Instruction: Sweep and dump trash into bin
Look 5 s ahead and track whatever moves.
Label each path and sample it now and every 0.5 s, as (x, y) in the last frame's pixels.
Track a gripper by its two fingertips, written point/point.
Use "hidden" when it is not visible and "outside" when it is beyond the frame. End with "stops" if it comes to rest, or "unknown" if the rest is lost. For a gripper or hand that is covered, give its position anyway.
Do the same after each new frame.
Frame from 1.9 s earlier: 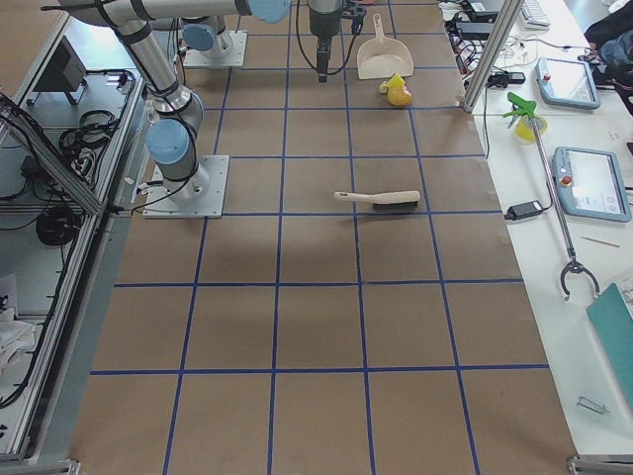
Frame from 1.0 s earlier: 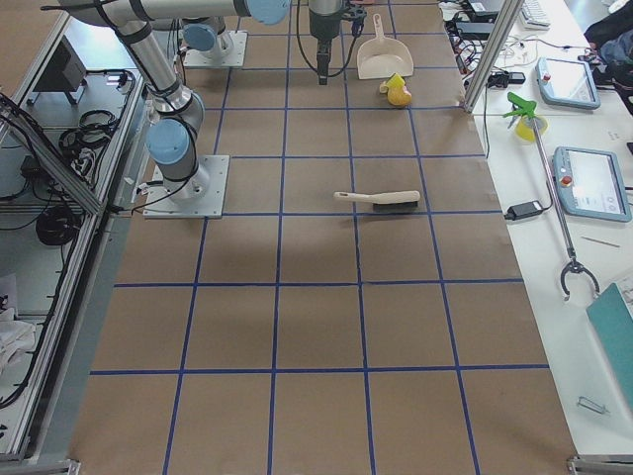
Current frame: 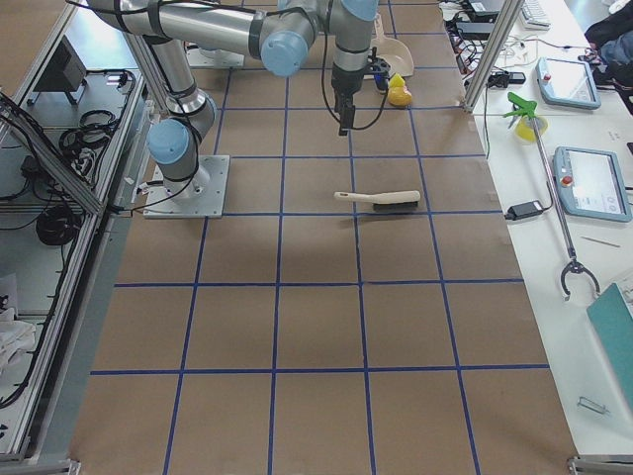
beige hand brush with black bristles: (384, 200) (384, 200) (384, 200) (384, 200) (384, 199) (389, 196) (393, 193) (397, 188) (396, 163) (395, 137) (391, 123)
robot's left gripper: outside outside/(345, 1) (373, 5)/(353, 8) (386, 13)/(366, 15) (388, 21)/(368, 22) (390, 24)/(369, 25) (388, 26)/(369, 27) (387, 29)/(368, 30) (385, 32)/(367, 32) (380, 34)/(371, 34) (379, 34)/(372, 34)
robot's right gripper: (338, 113)/(342, 135) (357, 144)/(363, 167) (357, 170)/(364, 192) (354, 187)/(360, 209) (349, 191)/(353, 213) (351, 197)/(353, 210) (355, 200)/(356, 206) (365, 189)/(366, 195) (369, 158)/(370, 164) (366, 134)/(366, 140) (362, 113)/(362, 118)

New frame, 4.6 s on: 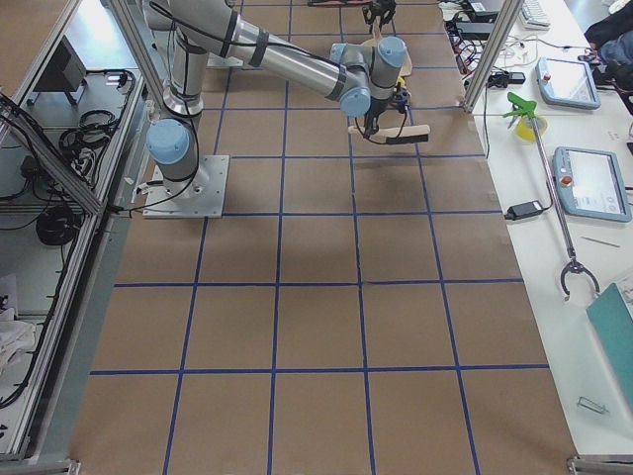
beige hand brush with black bristles: (395, 134) (391, 122) (387, 110) (384, 102) (381, 94) (377, 80) (372, 67) (371, 63) (371, 59) (380, 65) (389, 71)
yellow sponge piece: (396, 81) (396, 82) (397, 82) (397, 81) (396, 77) (395, 67) (394, 58) stops
orange bread roll: (400, 96) (400, 96) (400, 95) (399, 93) (399, 87) (401, 78) (404, 69) stops
robot's right gripper: (365, 131)/(366, 136) (361, 111)/(361, 116) (356, 103)/(356, 108) (358, 98)/(358, 102) (356, 89)/(355, 94) (353, 73)/(352, 77) (347, 58)/(345, 63) (342, 52)/(341, 56) (342, 51)/(340, 55) (358, 64)/(357, 68) (369, 69)/(369, 73)

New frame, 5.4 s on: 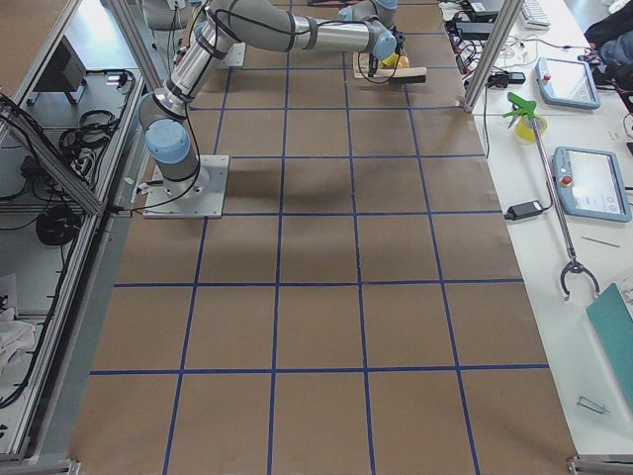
beige hand brush with black bristles: (397, 75) (393, 72) (392, 68) (391, 65) (390, 76) (389, 109) (388, 141) (387, 167) (389, 179) (391, 191) (390, 199)
robot's left gripper: (379, 32)/(372, 32) (379, 33)/(372, 33) (379, 33)/(372, 33) (379, 32)/(372, 32) (380, 27)/(373, 28) (377, 14)/(370, 15) outside outside outside outside outside
robot's right gripper: (371, 72)/(371, 77) (368, 69)/(367, 74) (358, 62)/(358, 66) (358, 54)/(357, 58) (363, 65)/(362, 69) (357, 95)/(356, 100) (355, 137)/(356, 143) (354, 171)/(354, 177) (354, 190)/(355, 196) (359, 198)/(359, 204) (361, 198)/(361, 205)

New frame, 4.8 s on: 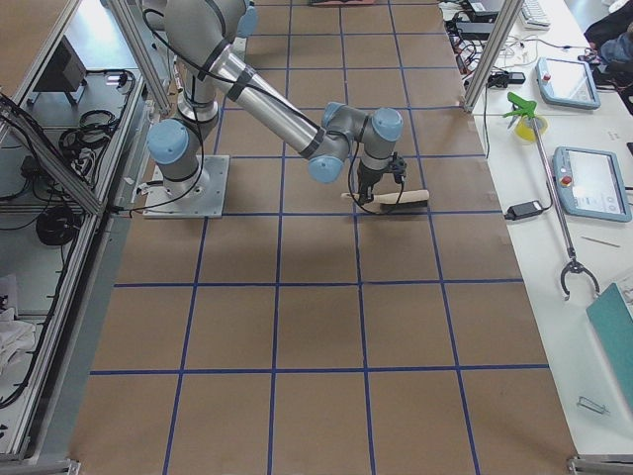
robot's left gripper: outside outside outside outside outside outside outside outside (385, 7)/(378, 6) (383, 25)/(376, 23) (381, 32)/(374, 31)
robot's right gripper: (360, 199)/(360, 205) (363, 188)/(366, 209) (362, 166)/(364, 188) (361, 128)/(360, 150) (358, 100)/(359, 121) (351, 83)/(354, 102) (344, 74)/(349, 93) stops

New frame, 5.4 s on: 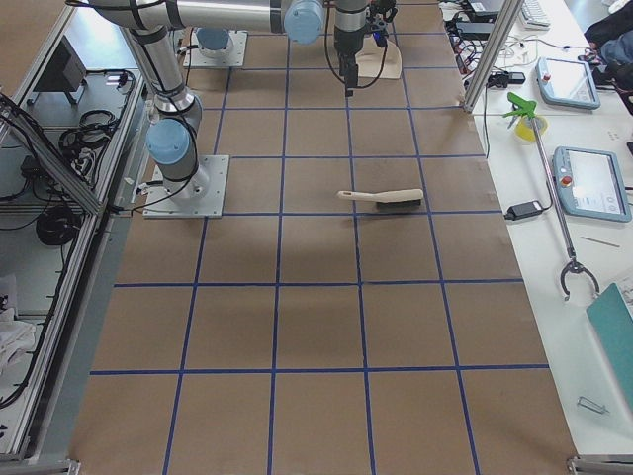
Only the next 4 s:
robot's left gripper: (382, 32)/(371, 31) (388, 11)/(368, 11) outside outside outside outside outside stops

